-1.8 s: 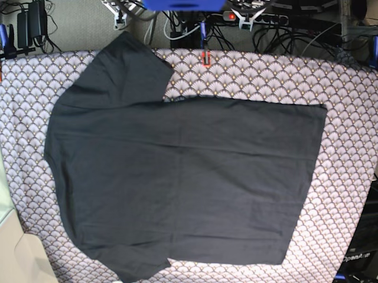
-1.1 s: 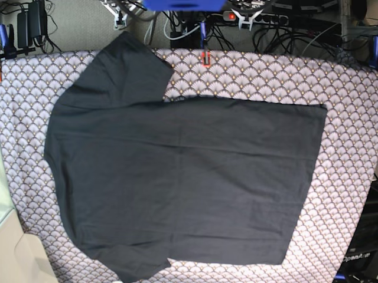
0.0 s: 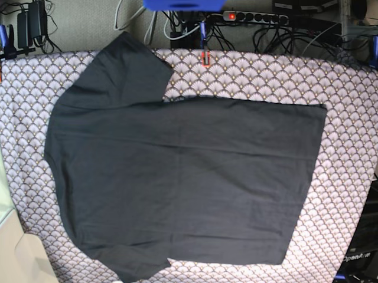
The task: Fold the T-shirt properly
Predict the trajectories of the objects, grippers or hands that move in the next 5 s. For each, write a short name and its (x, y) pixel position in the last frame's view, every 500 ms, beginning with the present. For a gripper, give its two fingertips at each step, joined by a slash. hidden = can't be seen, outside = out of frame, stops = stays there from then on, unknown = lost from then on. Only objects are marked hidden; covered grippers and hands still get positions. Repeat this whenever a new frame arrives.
robot's left gripper: outside outside outside (291, 53)/(291, 53) (307, 64)/(307, 64) (322, 75)/(322, 75) (322, 79)/(322, 79) (321, 79)/(321, 79) (322, 80)/(322, 80) (329, 96)/(329, 96) (340, 106)/(329, 109)
robot's right gripper: outside outside (98, 5)/(97, 5) (101, 56)/(99, 57) (118, 64)/(108, 66) (106, 68)/(99, 66) (98, 66)/(91, 64) (93, 63)/(87, 60) (109, 63)/(104, 61) (114, 62)/(112, 62) (112, 62)/(111, 62)

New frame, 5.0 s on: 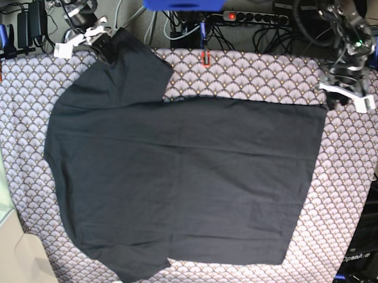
dark grey T-shirt: (175, 169) (175, 169) (175, 169) (175, 172) (176, 174) (176, 184) (175, 195) (175, 200) stops
robot's left gripper: (340, 106)/(329, 109) (329, 111)/(320, 115) (324, 115)/(318, 118) (320, 116)/(319, 116) (319, 133)/(318, 134) (325, 163)/(324, 163) (307, 178)/(306, 179) (316, 199)/(315, 200) (310, 198)/(309, 198) (311, 204)/(310, 204) (324, 203)/(312, 207)
robot's right gripper: (112, 62)/(111, 62) (111, 62)/(110, 62) (107, 62)/(106, 62) (102, 72)/(101, 72) (95, 119)/(94, 119) (86, 161)/(85, 162) (76, 182)/(75, 182) (85, 190)/(85, 190) (85, 205)/(84, 205) (87, 200)/(86, 200) (100, 200)/(89, 201)

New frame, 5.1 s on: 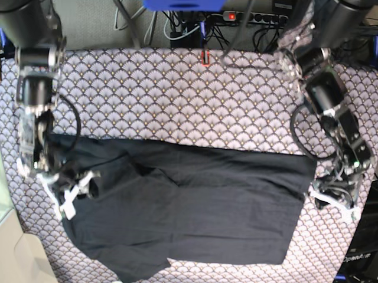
robot's left gripper: (328, 202)/(316, 206) (325, 182)/(313, 185) (326, 180)/(314, 183) (326, 177)/(314, 180) (328, 170)/(316, 173) (331, 174)/(319, 177) (330, 172)/(318, 175) (334, 166)/(317, 170) (338, 164)/(322, 168) (336, 165)/(320, 169) (317, 159)/(302, 165)
robot's right gripper: (98, 194)/(87, 196) (129, 158)/(128, 159) (149, 147)/(148, 148) (143, 159)/(142, 159) (140, 206)/(139, 207) (101, 198)/(100, 199) (53, 162)/(38, 163) (59, 135)/(43, 135) (71, 143)/(56, 143) (65, 145)/(60, 145) (65, 145)/(61, 145)

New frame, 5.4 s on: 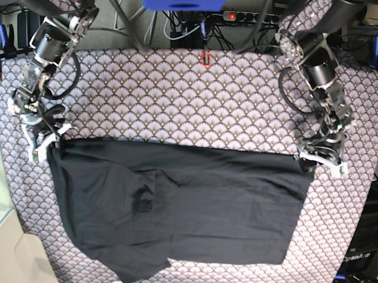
dark grey T-shirt: (175, 202) (176, 198) (178, 189) (179, 168) (179, 149) (177, 146) stops
robot's left gripper: (318, 163)/(304, 169) (311, 164)/(310, 164) (322, 151)/(322, 151) (329, 119)/(328, 119) (335, 96)/(334, 96) (338, 95)/(324, 96) (349, 89)/(336, 92) (354, 90)/(334, 93) (354, 96)/(334, 100) (368, 91)/(349, 96) outside/(361, 90)
robot's right gripper: (65, 143)/(61, 143) (64, 142)/(62, 142) (60, 127)/(59, 127) (56, 97)/(54, 97) (52, 85)/(51, 85) (49, 75)/(39, 76) (53, 72)/(38, 73) (22, 78)/(7, 77) (26, 145)/(11, 146) (71, 188)/(58, 188) (77, 200)/(65, 200)

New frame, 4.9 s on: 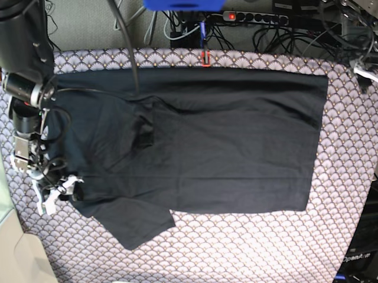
robot's left gripper: outside/(361, 92) outside/(360, 90) outside/(360, 85) outside/(360, 82) outside/(364, 96) outside/(361, 138) (346, 169)/(328, 173) (317, 177)/(299, 182) (311, 182)/(293, 187) (305, 181)/(304, 181) (315, 180)/(314, 180)
robot's right gripper: (82, 199)/(70, 199) (72, 191)/(59, 191) (72, 187)/(60, 187) (74, 177)/(62, 176) (70, 177)/(69, 177) (65, 183)/(64, 183) (65, 177)/(64, 177) (68, 175)/(67, 175) (68, 175)/(67, 175) (68, 175)/(67, 175) (63, 177)/(62, 177)

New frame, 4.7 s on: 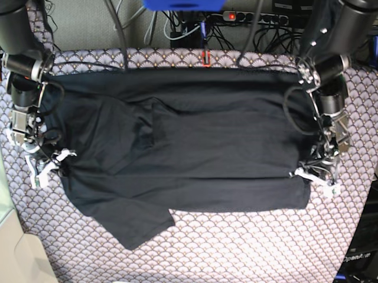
dark grey T-shirt: (177, 145) (178, 140) (178, 140) (178, 140) (178, 140) (178, 140) (178, 140) (178, 139) (178, 137) (177, 131) (176, 120)
robot's left gripper: (306, 180)/(306, 180) (314, 177)/(313, 177) (308, 175)/(307, 175) (307, 175)/(306, 175) (309, 176)/(308, 176) (308, 176)/(308, 176) (308, 175)/(307, 176) (312, 179)/(311, 179) (313, 168)/(313, 168) (320, 172)/(319, 172) (333, 158)/(332, 158)
robot's right gripper: (68, 175)/(67, 175) (60, 171)/(59, 172) (64, 164)/(63, 165) (62, 181)/(54, 183) (59, 183)/(42, 182) (66, 173)/(50, 171) (60, 171)/(58, 171) (60, 171)/(59, 171) (60, 157)/(58, 157) (46, 155)/(45, 155) (43, 134)/(41, 134)

